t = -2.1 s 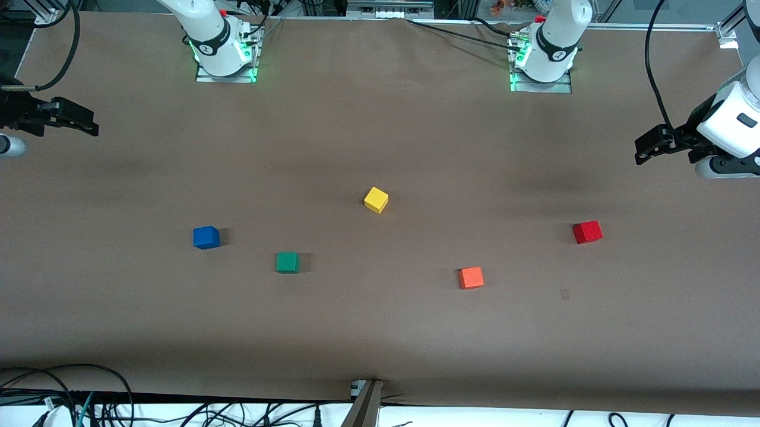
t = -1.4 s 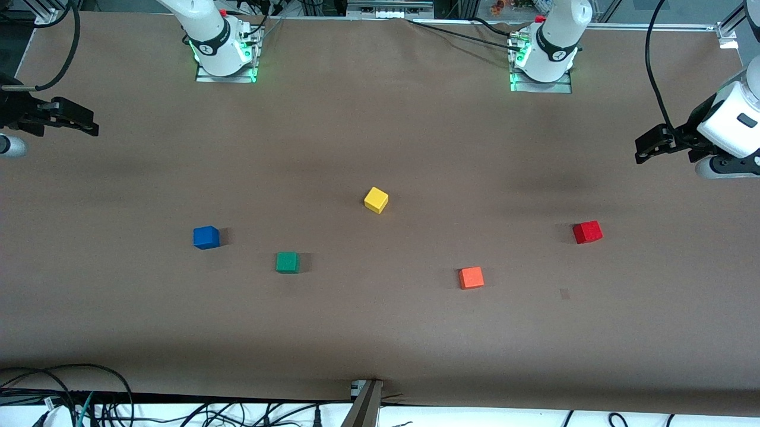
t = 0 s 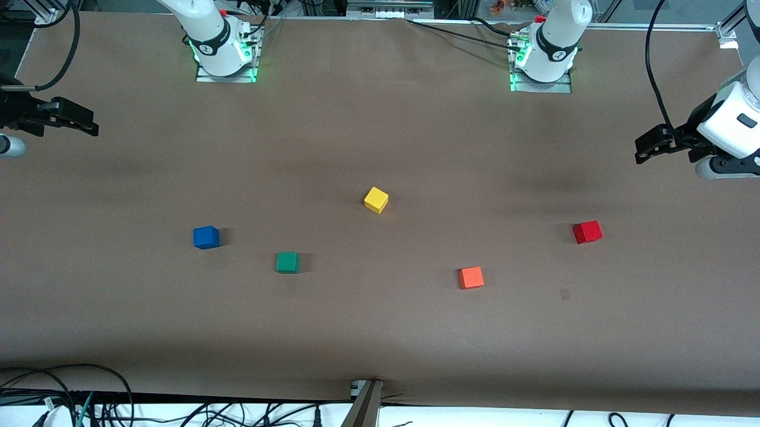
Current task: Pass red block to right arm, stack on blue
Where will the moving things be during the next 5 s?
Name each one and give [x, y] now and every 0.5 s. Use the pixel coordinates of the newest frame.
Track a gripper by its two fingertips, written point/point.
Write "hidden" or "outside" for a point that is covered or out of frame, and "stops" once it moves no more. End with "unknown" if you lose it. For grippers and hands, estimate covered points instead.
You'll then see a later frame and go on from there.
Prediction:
red block: [588, 232] [588, 232] [588, 232] [588, 232] [588, 232] [588, 232] [588, 233] [587, 233] [588, 237] [569, 241] [546, 244]
robot's left gripper: [638, 158]/[687, 157] [637, 157]/[685, 155] [638, 162]/[685, 160] [624, 180]/[665, 173] [590, 219]/[625, 213] [582, 232]/[614, 226] [569, 236]/[599, 231] [572, 235]/[592, 232] [577, 238]/[595, 237] [554, 239]/[573, 242] [537, 239]/[554, 246]

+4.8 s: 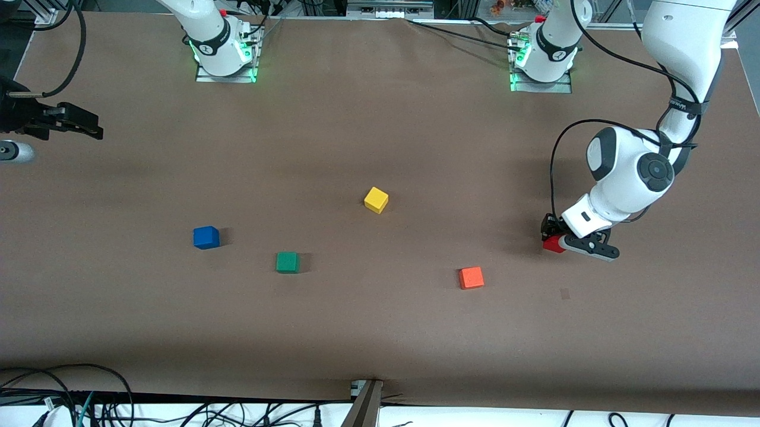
red block: [555, 242] [537, 247] [519, 250] [499, 247] [467, 228] [434, 215] [403, 210] [378, 206] [360, 204] [348, 202] [348, 203]
robot's left gripper: [543, 238]/[562, 243] [526, 240]/[541, 249] [503, 246]/[516, 259] [492, 238]/[501, 255] [470, 216]/[473, 237] [425, 202]/[427, 225] [400, 205]/[403, 228] [367, 199]/[370, 222] [347, 195]/[350, 217] [336, 191]/[339, 214] [336, 193]/[339, 216]
robot's right gripper: [50, 135]/[99, 135] [58, 139]/[106, 138] [63, 142]/[110, 141] [85, 148]/[129, 145] [140, 161]/[175, 155] [207, 176]/[230, 170] [256, 191]/[268, 191] [284, 196]/[285, 202] [306, 203]/[306, 207] [326, 208]/[328, 211] [332, 208]/[336, 212]

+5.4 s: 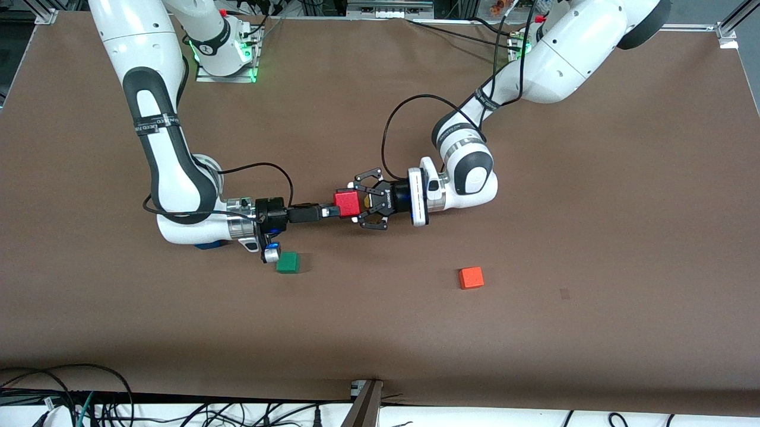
red block: [348, 204] [348, 205] [348, 206] [348, 206] [346, 206] [330, 210] [305, 212] [269, 215] [237, 220] [211, 226] [197, 233]
robot's left gripper: [336, 193]/[339, 216] [336, 194]/[340, 217] [336, 195]/[340, 218] [335, 186]/[341, 223] [338, 186]/[344, 225] [362, 195]/[366, 235] [393, 192]/[395, 230] [404, 180]/[410, 214] [449, 160]/[459, 190] [512, 153]/[543, 175] [599, 164]/[642, 176]
robot's right gripper: [336, 207]/[340, 210] [339, 205]/[344, 208] [344, 204]/[347, 206] [344, 204]/[347, 206] [343, 205]/[345, 207] [331, 210]/[334, 211] [301, 214]/[309, 213] [261, 217]/[274, 214] [227, 223]/[244, 219] [198, 228]/[216, 223] [184, 235]/[203, 231]

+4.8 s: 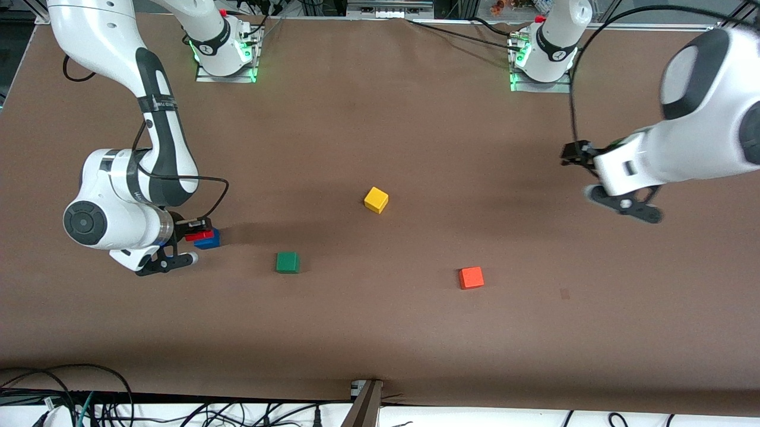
robot's left gripper: [564, 160]/[602, 177] [623, 152]/[670, 158] [631, 142]/[679, 142] stops
robot's right gripper: [187, 232]/[206, 228] [182, 238]/[201, 234] [181, 238]/[201, 234] [185, 235]/[204, 232] [186, 234]/[205, 231] [184, 234]/[206, 230] [174, 232]/[208, 225] [152, 225]/[188, 217] [112, 208]/[153, 201] [75, 180]/[121, 173] [56, 161]/[104, 157]

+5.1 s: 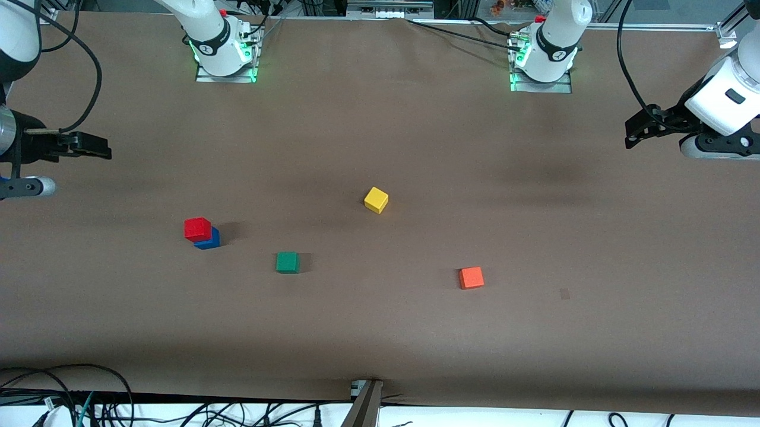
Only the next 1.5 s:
robot's right gripper: [59, 157]/[107, 154] [68, 128]/[115, 124] [59, 111]/[106, 107] [59, 107]/[107, 103]

